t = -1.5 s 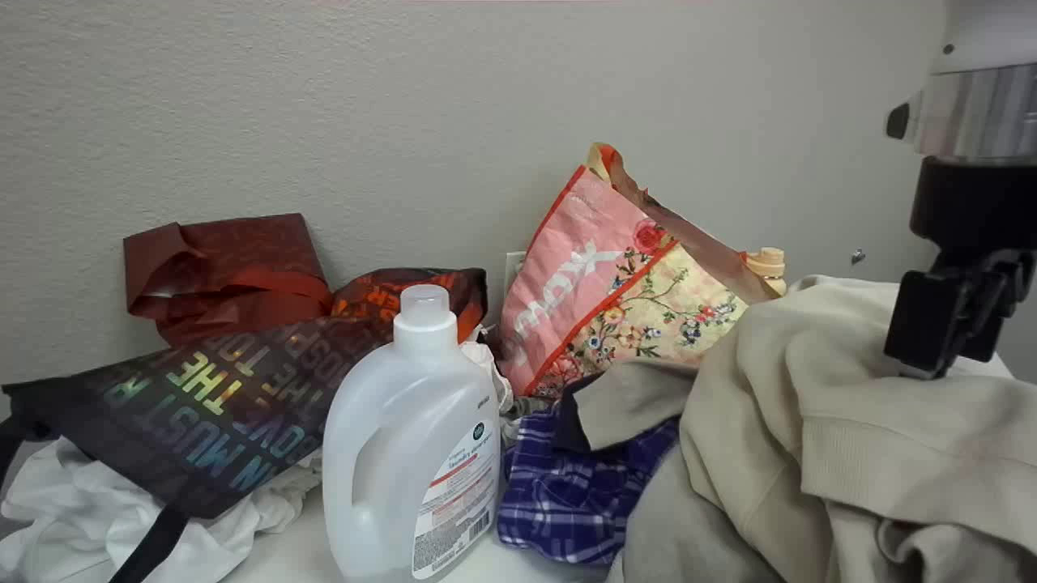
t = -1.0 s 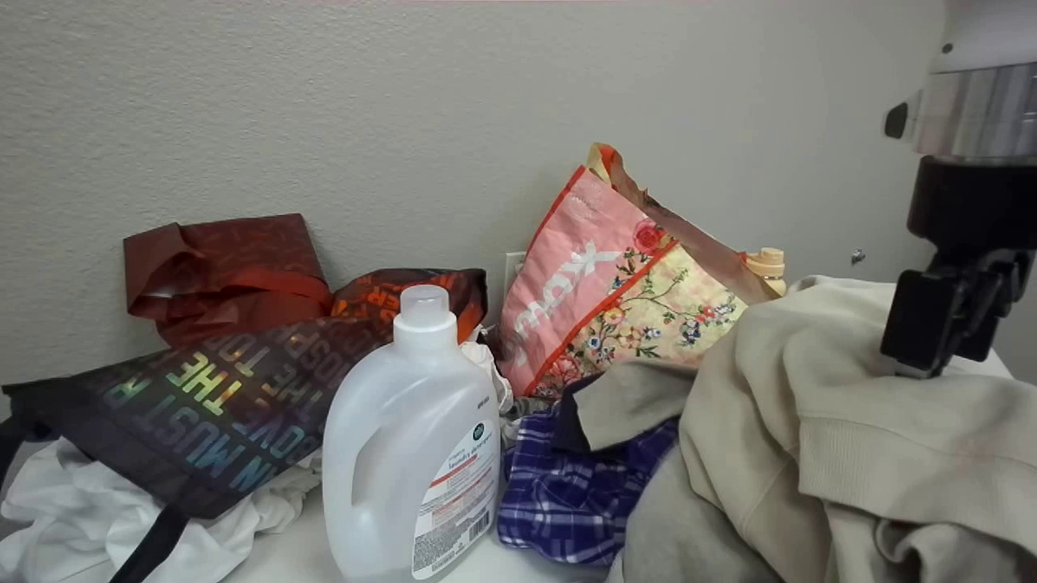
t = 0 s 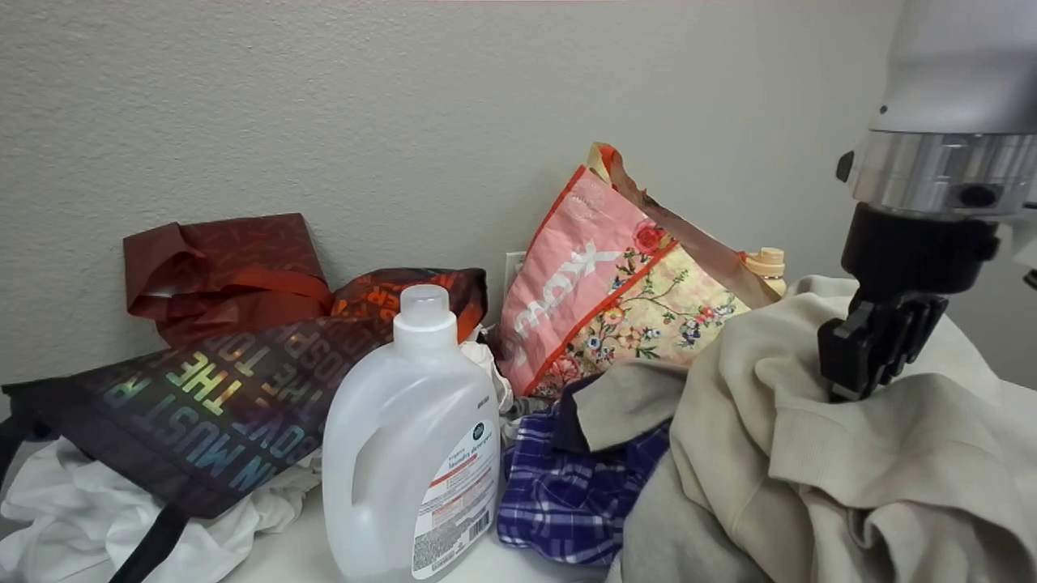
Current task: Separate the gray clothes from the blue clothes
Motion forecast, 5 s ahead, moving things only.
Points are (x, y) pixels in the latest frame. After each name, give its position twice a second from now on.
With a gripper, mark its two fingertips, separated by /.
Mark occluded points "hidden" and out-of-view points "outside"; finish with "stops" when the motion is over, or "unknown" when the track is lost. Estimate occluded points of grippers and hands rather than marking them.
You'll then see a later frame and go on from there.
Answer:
light beige-gray sweatshirt: (862, 444) (867, 423) (875, 402) (903, 380) (937, 366) (944, 382) (951, 398) (956, 408) stops
robot gripper: (844, 408)/(862, 402) (868, 324)/(884, 321) (895, 251)/(908, 251) (937, 252)/(950, 252) (975, 285)/(988, 285) (947, 303)/(993, 300) (920, 320)/(997, 314) (885, 326)/(978, 316) (835, 309)/(913, 292) (804, 322)/(867, 296) (810, 396)/(857, 360)

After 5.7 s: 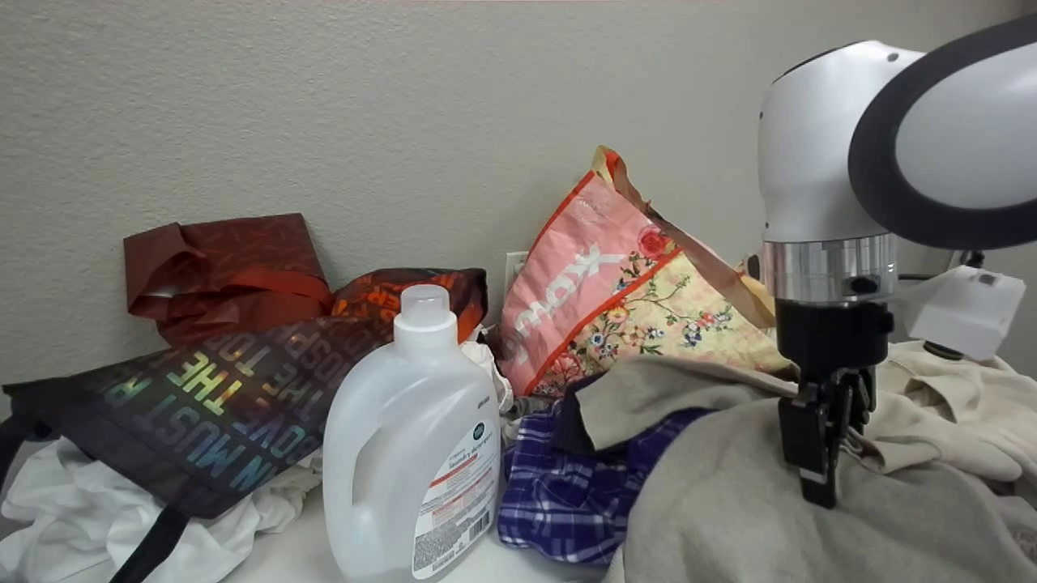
gray shirt: (800, 486) (805, 452) (810, 418) (861, 364) (876, 361) (862, 361) (838, 356) (831, 353) (824, 350) stops
robot gripper: (818, 504)/(843, 453) (813, 418)/(830, 392) (809, 332)/(818, 330) (871, 284)/(881, 284) (888, 282)/(898, 282) (868, 286)/(877, 286) (848, 289)/(861, 289) (862, 292)/(886, 291) (876, 294)/(912, 293) (891, 260)/(949, 253) (919, 209)/(988, 198)

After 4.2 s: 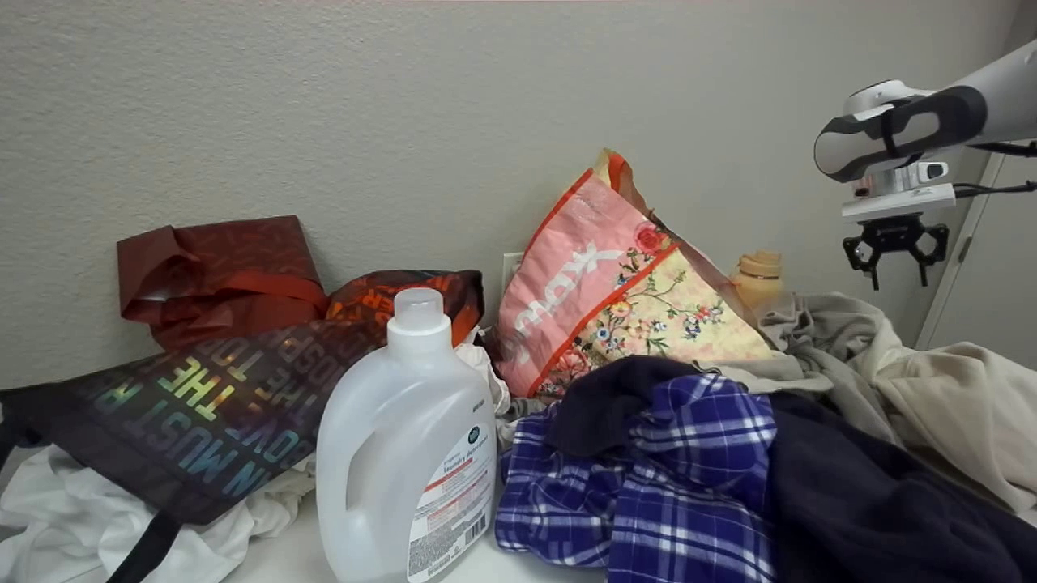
robot gripper: (875, 290)/(925, 287) (902, 239)/(965, 231) (930, 189)/(1004, 176) (977, 148)/(1033, 132) (1029, 134)/(1035, 120) outside outside outside (1031, 418)/(1035, 397) (966, 499)/(1029, 474) (905, 554)/(975, 526)

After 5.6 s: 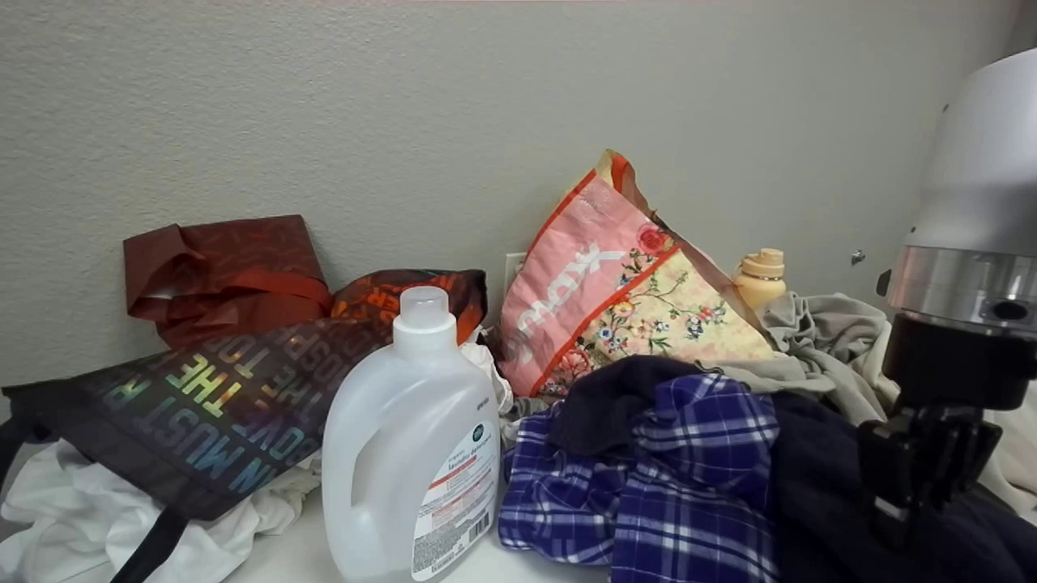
dark navy sweatshirt: (843, 483) (843, 483) (837, 455) (807, 462) (761, 494) (696, 510) (606, 510) (570, 507) (594, 501) (617, 494) (619, 494)
blue plaid pants: (648, 483) (648, 483) (641, 488) (643, 489) (652, 487) (655, 486) (653, 486) (659, 487) (676, 491) (692, 494) (693, 494)
robot gripper: (890, 546)/(912, 533) (858, 490)/(879, 490) (839, 383)/(869, 382) (741, 407)/(784, 406) (590, 522)/(648, 522) (427, 581)/(494, 577) (249, 577)/(320, 565) (125, 541)/(185, 523) (65, 467)/(95, 446) (4, 394)/(6, 369) (70, 264)/(298, 270)

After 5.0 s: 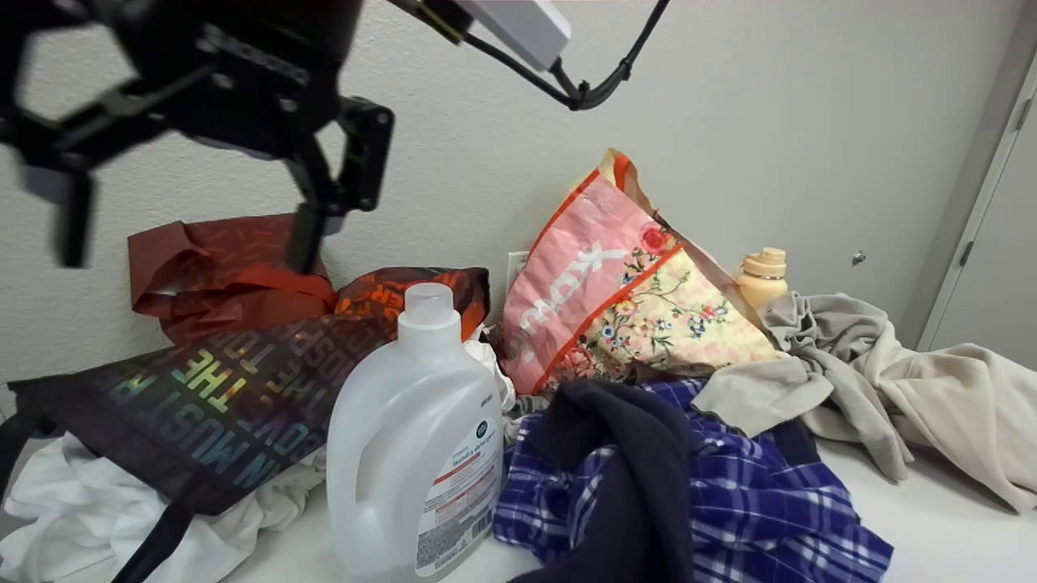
dark navy sweatshirt: (619, 494) (619, 494) (619, 494) (620, 494) (624, 494) (625, 494) (619, 492) (596, 499) (564, 512) (543, 518) hidden
blue plaid pants: (693, 494) (693, 494) (693, 494) (693, 495) (693, 497) (693, 497) (698, 497) (700, 496) (687, 500) (659, 513) (661, 518)
robot gripper: (70, 264)/(298, 270) (476, 255)/(561, 260) (621, 325)/(692, 323) (701, 422)/(772, 414) (737, 522)/(810, 509) (755, 551)/(791, 542) (763, 527)/(782, 525) (776, 531)/(797, 527) (780, 560)/(810, 554) (612, 581)/(660, 581) (250, 581)/(321, 581)

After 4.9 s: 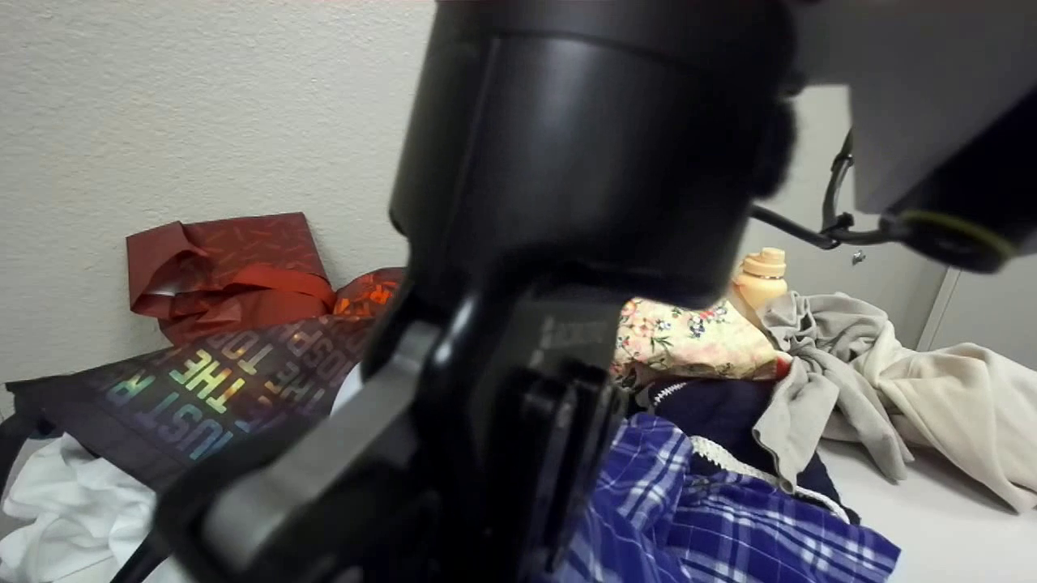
dark navy sweatshirt: hidden hidden (462, 538) (454, 546) (446, 555) (446, 555) (446, 555) (446, 555) (446, 555) (446, 555) (436, 562)
blue plaid pants: (664, 518) (651, 518) (637, 518) (635, 518) (635, 518) (635, 518) (635, 518) (635, 518) (635, 518) (649, 516) (683, 518)
navy knit garment with white trim: (732, 441) (732, 441) (732, 441) (732, 441) (732, 441) (732, 441) (732, 441) (732, 444) (729, 441) (726, 419) (693, 381)
robot gripper: (284, 581)/(348, 581) (158, 581)/(246, 581) (33, 581)/(143, 581) (249, 479)/(345, 478) (518, 360)/(595, 356) (604, 389)/(669, 388) (648, 424)/(705, 421) (685, 448)/(706, 447) (687, 441)/(700, 441) (710, 377)/(724, 376) (683, 307)/(703, 306)

